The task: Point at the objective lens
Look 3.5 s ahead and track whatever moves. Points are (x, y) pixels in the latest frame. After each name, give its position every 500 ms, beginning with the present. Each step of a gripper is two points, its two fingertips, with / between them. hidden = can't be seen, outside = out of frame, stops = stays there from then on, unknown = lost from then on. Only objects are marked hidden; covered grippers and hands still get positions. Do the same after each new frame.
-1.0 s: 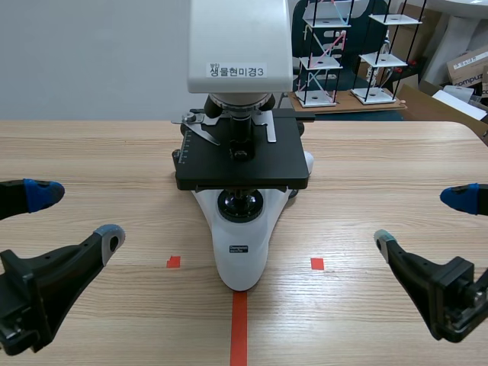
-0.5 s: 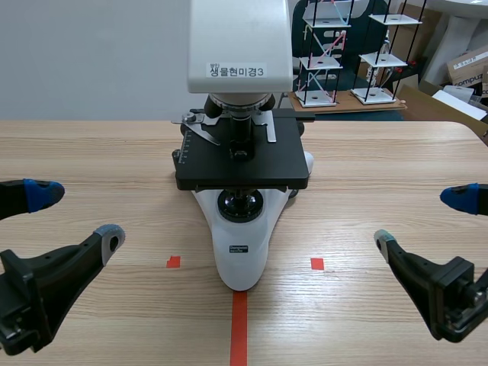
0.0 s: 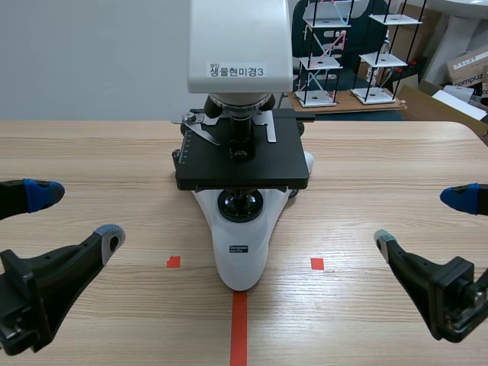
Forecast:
left gripper: (62, 191)/(120, 232) (85, 178)/(93, 182) (125, 155)/(133, 159) (166, 144)/(172, 148) (192, 140)/(199, 144) (199, 139)/(207, 142) stops

